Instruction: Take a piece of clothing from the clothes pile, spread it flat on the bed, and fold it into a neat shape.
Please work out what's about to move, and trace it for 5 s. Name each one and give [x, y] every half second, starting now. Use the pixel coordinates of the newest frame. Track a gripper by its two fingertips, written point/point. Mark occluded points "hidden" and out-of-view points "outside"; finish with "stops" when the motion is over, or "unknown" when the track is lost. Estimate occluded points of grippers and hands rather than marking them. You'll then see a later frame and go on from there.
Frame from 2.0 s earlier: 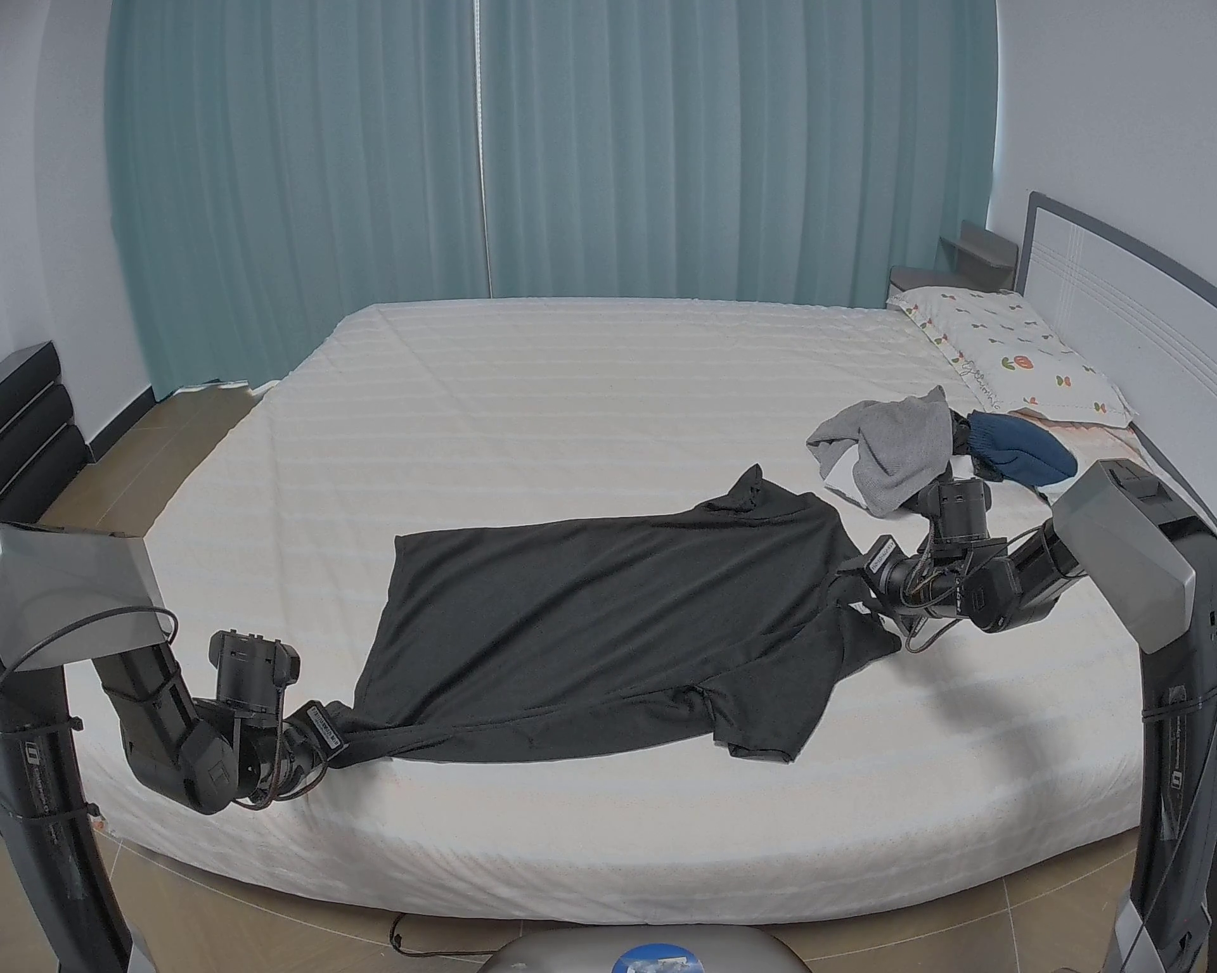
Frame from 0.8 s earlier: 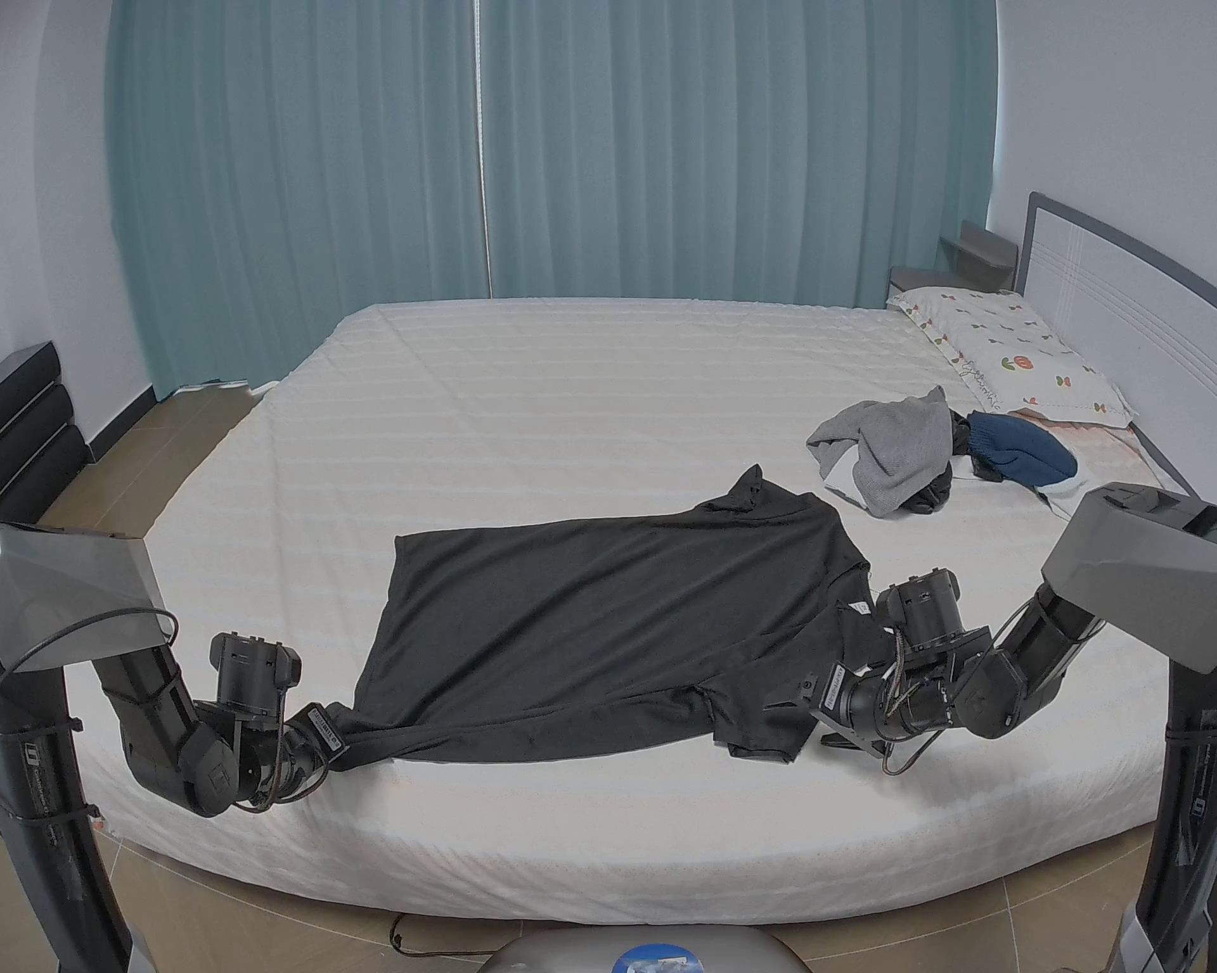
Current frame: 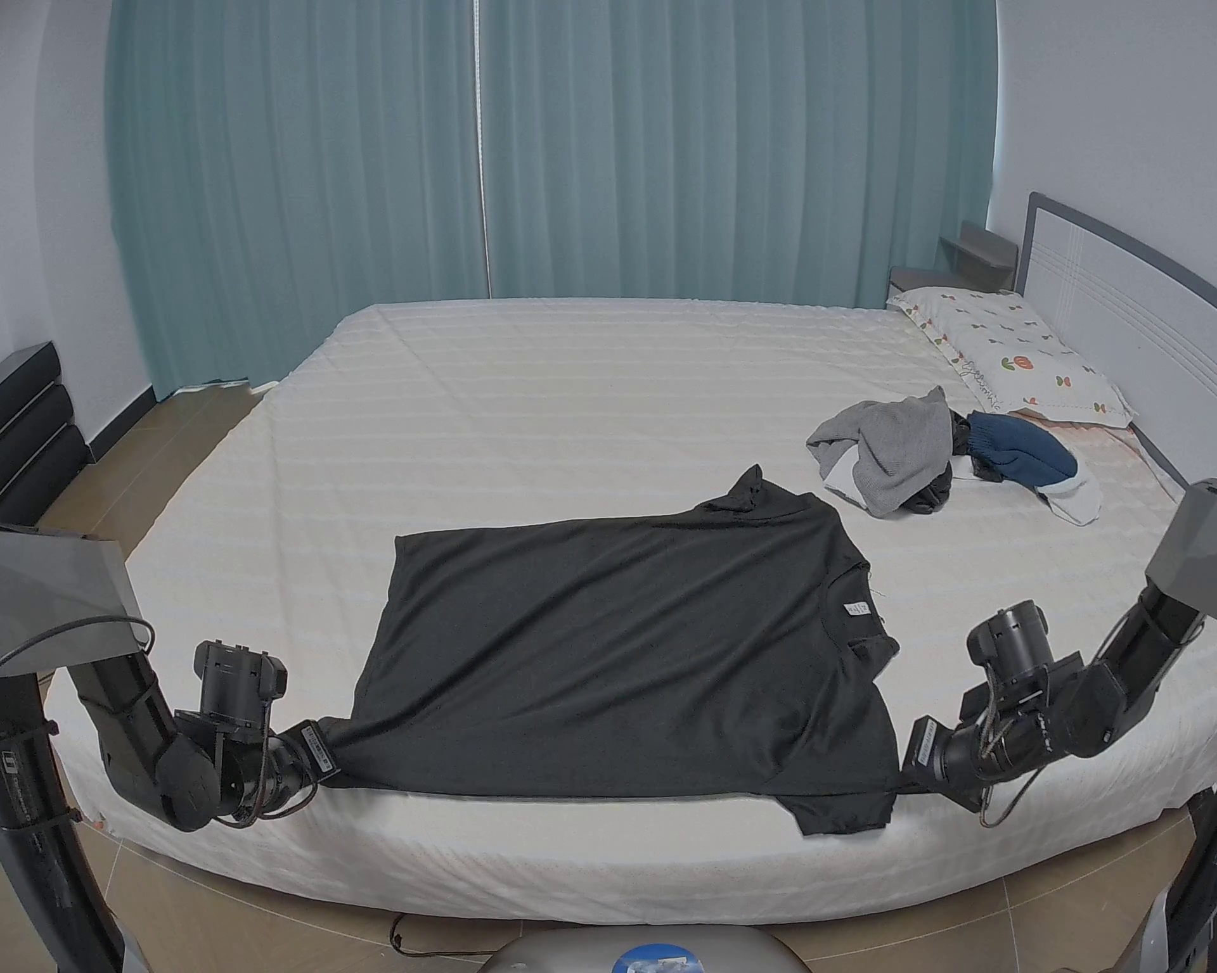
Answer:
black T-shirt: [637, 656] [643, 694] [639, 696] [634, 697] [650, 698] [670, 703] [671, 712] [674, 732] [675, 744] stops
robot's left gripper: [308, 765]/[312, 763] [305, 812]/[309, 812] [281, 825]/[350, 817] [273, 781]/[351, 756] [270, 766]/[345, 737] [285, 753]/[354, 711] [289, 753]/[359, 712] [297, 754]/[366, 712] [318, 707]/[383, 658] [388, 593]/[447, 542] [406, 608]/[459, 558]
robot's right gripper: [896, 786]/[899, 788] [927, 858]/[931, 860] [895, 800]/[955, 831] [891, 723]/[946, 771] [891, 717]/[944, 770] [890, 718]/[941, 771] [887, 721]/[938, 774] [884, 724]/[934, 777] [884, 727]/[934, 780] [892, 733]/[941, 786] [898, 748]/[947, 800]

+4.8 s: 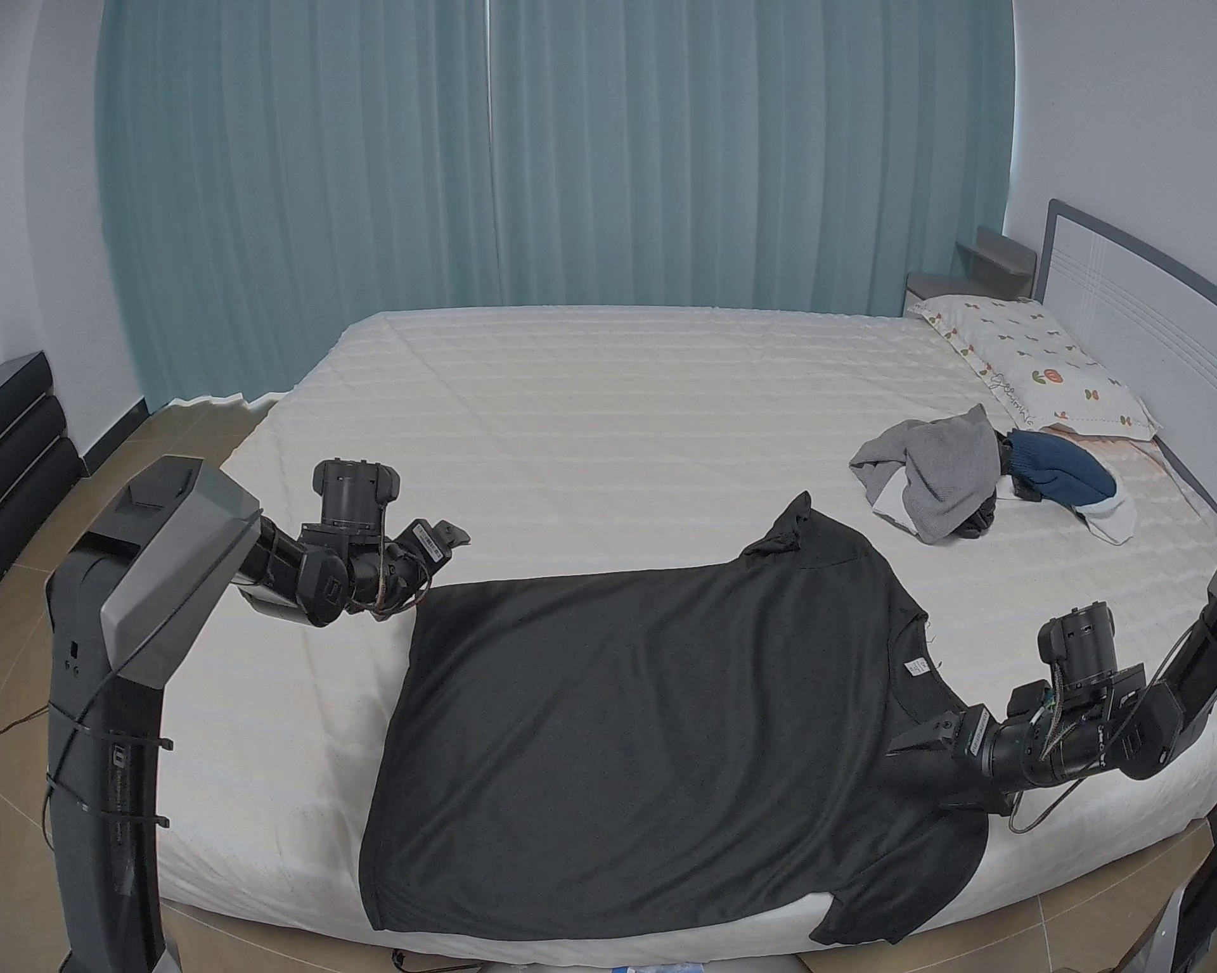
robot's left gripper: [406, 597]/[460, 546] [411, 609]/[462, 560] [416, 562]/[419, 559] [404, 550]/[407, 547] [385, 561]/[408, 534] [373, 582]/[408, 523] [376, 591]/[405, 525] [374, 593]/[404, 526] [377, 586]/[407, 520] stops
robot's right gripper: [897, 740]/[945, 792] [896, 751]/[945, 803] [904, 734]/[950, 788] [932, 698]/[973, 757] [936, 588]/[974, 652] [827, 512]/[880, 571] [779, 504]/[834, 554] [767, 512]/[818, 559] [825, 488]/[875, 534] [861, 516]/[914, 552] [855, 526]/[907, 559]

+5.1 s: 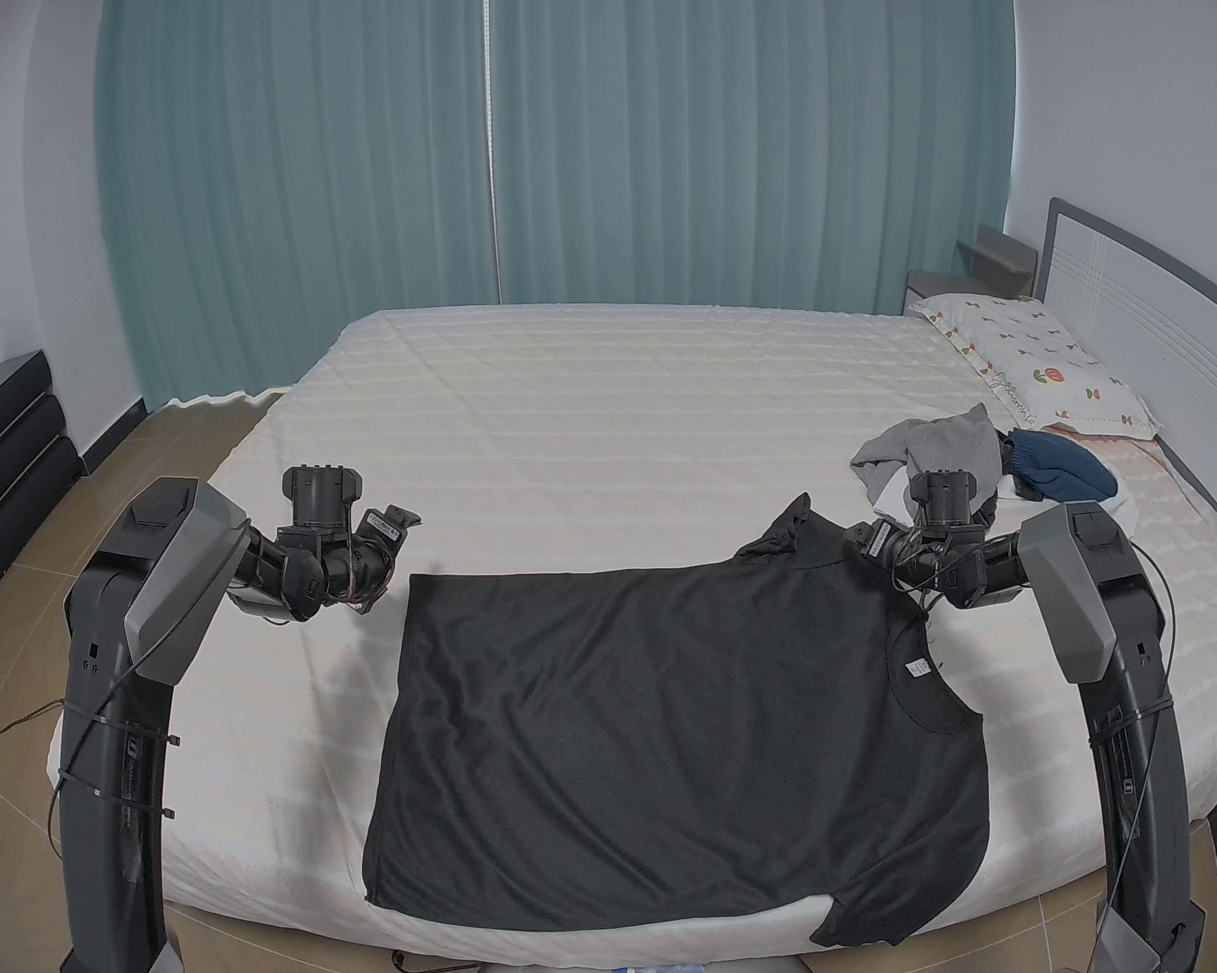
black T-shirt: [675, 739] [675, 739] [675, 739] [675, 739] [675, 737] [675, 737] [675, 736] [675, 723] stops
robot's left gripper: [384, 587]/[417, 523] [390, 594]/[428, 534] [408, 597]/[451, 543] [416, 571]/[419, 568] [408, 568]/[411, 565] [408, 571]/[410, 568] [409, 570]/[411, 567] [396, 552]/[399, 549] [396, 530]/[399, 527] [405, 552]/[413, 541] [384, 592]/[425, 537]
robot's right gripper: [855, 528]/[907, 561] [879, 542]/[883, 545] [883, 535]/[886, 537] [881, 527]/[884, 529] [868, 526]/[884, 538] [848, 528]/[896, 561] [871, 539]/[874, 541] [882, 505]/[885, 507] [893, 480]/[896, 482] [866, 509]/[902, 531] [873, 508]/[924, 540]

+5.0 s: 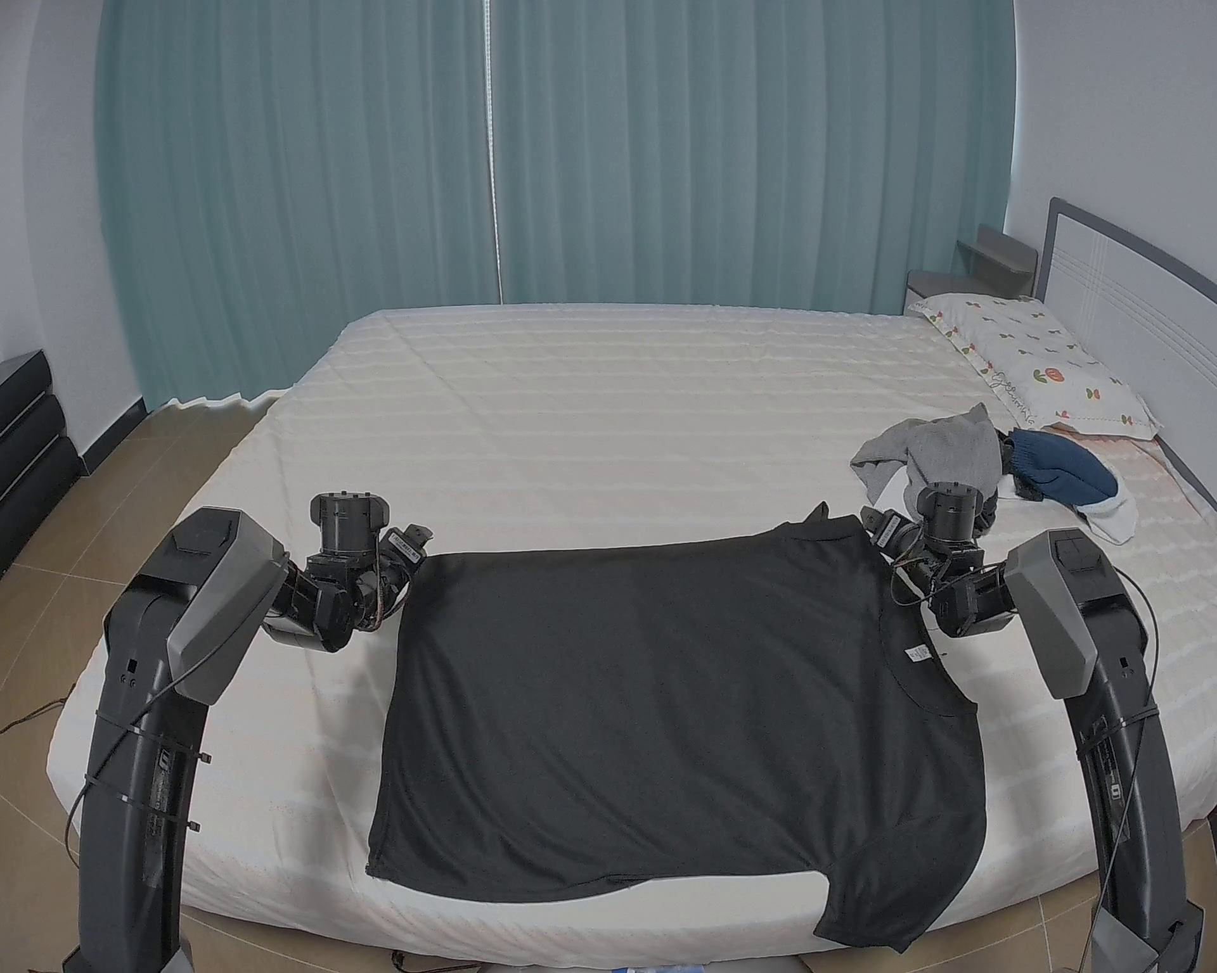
black T-shirt: [679, 715] [679, 715] [679, 713] [678, 699] [674, 669] [658, 672] [642, 674] stops
robot's left gripper: [384, 592]/[425, 537] [358, 593]/[400, 530] [327, 699]/[373, 628] [326, 783]/[367, 709] [329, 787]/[369, 714] [333, 791]/[374, 719] [313, 798]/[362, 734] [313, 802]/[366, 743] [315, 810]/[372, 756] [327, 799]/[331, 795] [316, 795]/[320, 792]
robot's right gripper: [873, 508]/[924, 540] [898, 555]/[950, 593] [930, 638]/[975, 692] [939, 688]/[973, 748] [938, 696]/[972, 755] [937, 701]/[972, 759] [935, 704]/[971, 762] [931, 710]/[967, 767] [929, 713]/[966, 769] [930, 716]/[967, 772] [916, 750]/[962, 797]

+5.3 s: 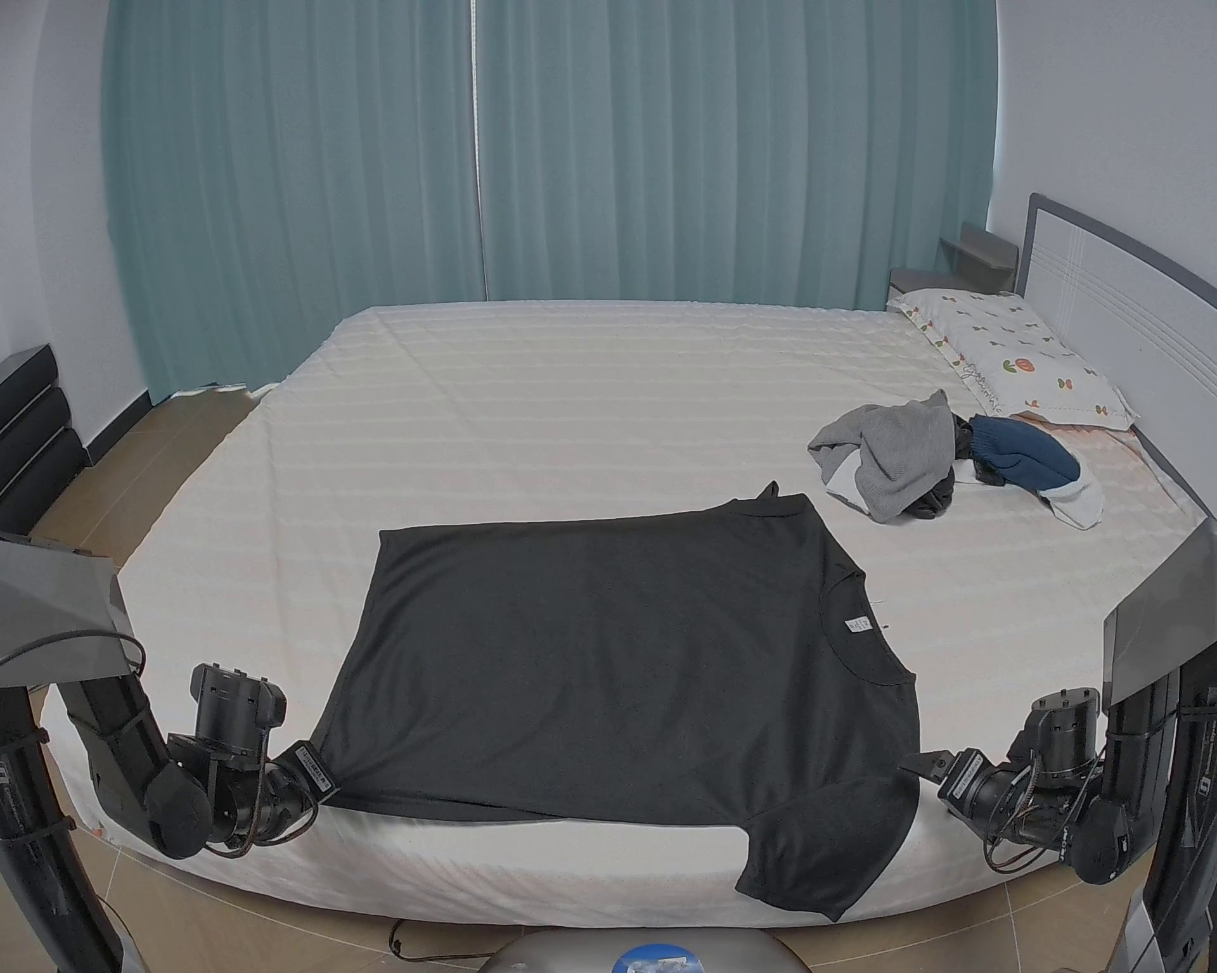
black T-shirt: [633, 673] [633, 673] [633, 671] [633, 669] [633, 669] [633, 669] [633, 669] [633, 669] [637, 673] [643, 699] [643, 703]
robot's left gripper: [314, 789]/[318, 786] [315, 787]/[319, 784] [315, 779]/[319, 776] [315, 780]/[320, 776] [320, 779]/[324, 775] [321, 782]/[326, 778] [322, 784]/[326, 780] [322, 784]/[326, 780] [315, 791]/[319, 788] [310, 820]/[315, 817] [314, 827]/[320, 825]
robot's right gripper: [905, 752]/[951, 797] [882, 718]/[928, 763] [916, 695]/[918, 697] [909, 665]/[912, 669] [901, 685]/[942, 726] [871, 792]/[921, 810] [854, 791]/[903, 807] [902, 799]/[904, 800] [923, 848]/[927, 849] [945, 868]/[948, 869] [946, 860]/[950, 860]

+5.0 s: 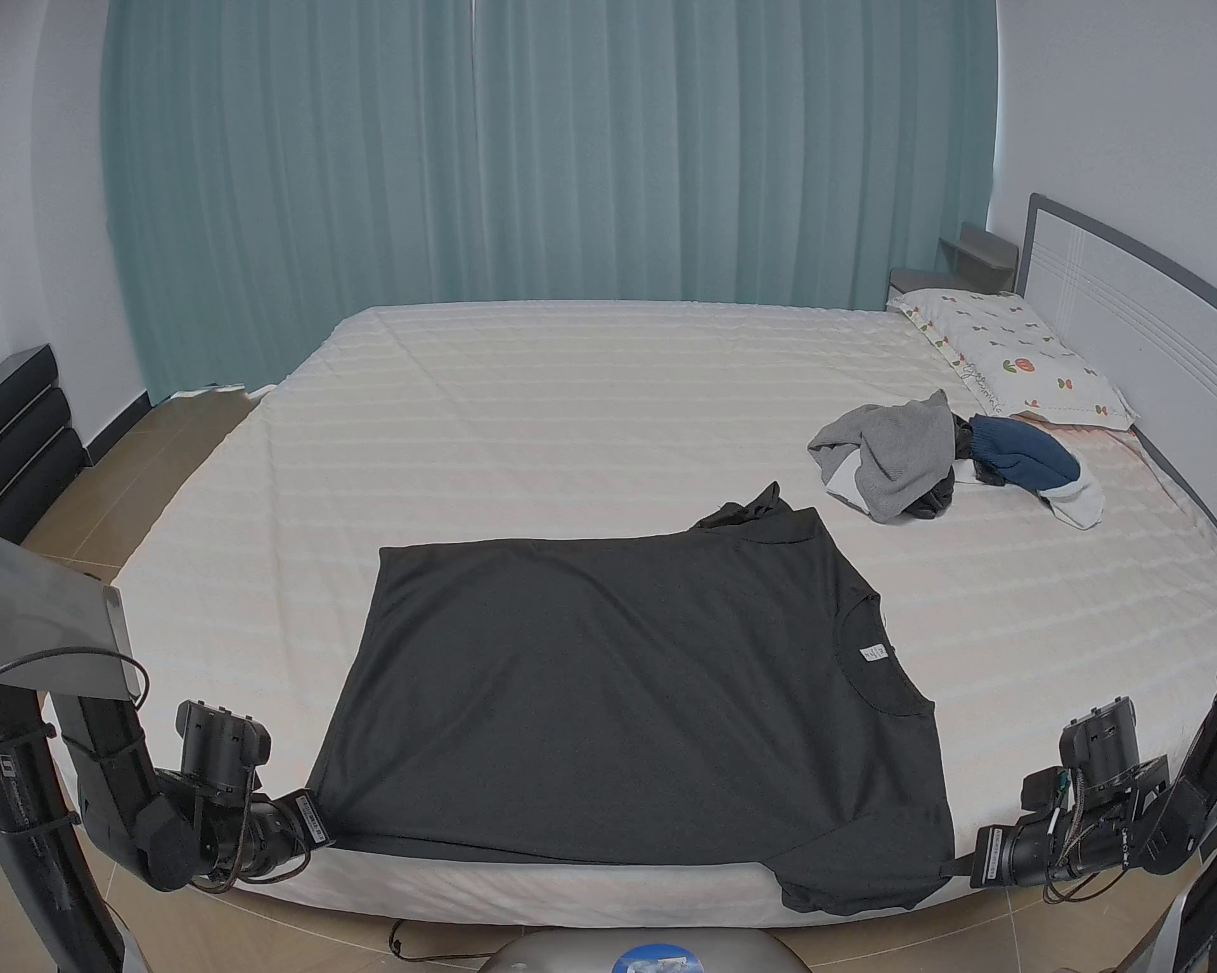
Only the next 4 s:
black T-shirt: [643, 703] [644, 705] [645, 705] [645, 705] [643, 705] [643, 714] [642, 722] [640, 729] [639, 736]
robot's left gripper: [314, 827]/[320, 825] [301, 837]/[368, 805] [311, 834]/[377, 823] [324, 835]/[358, 829] [325, 840]/[328, 839] [309, 829]/[312, 828] [297, 870]/[301, 870] [288, 879]/[292, 879] [275, 843]/[279, 842]
robot's right gripper: [946, 860]/[950, 860] [947, 858]/[950, 858] [945, 858]/[948, 858] [944, 859]/[948, 859] [945, 864]/[948, 864] [948, 893]/[952, 893] [955, 907]/[958, 907] [963, 922]/[966, 921] [968, 862]/[972, 862]

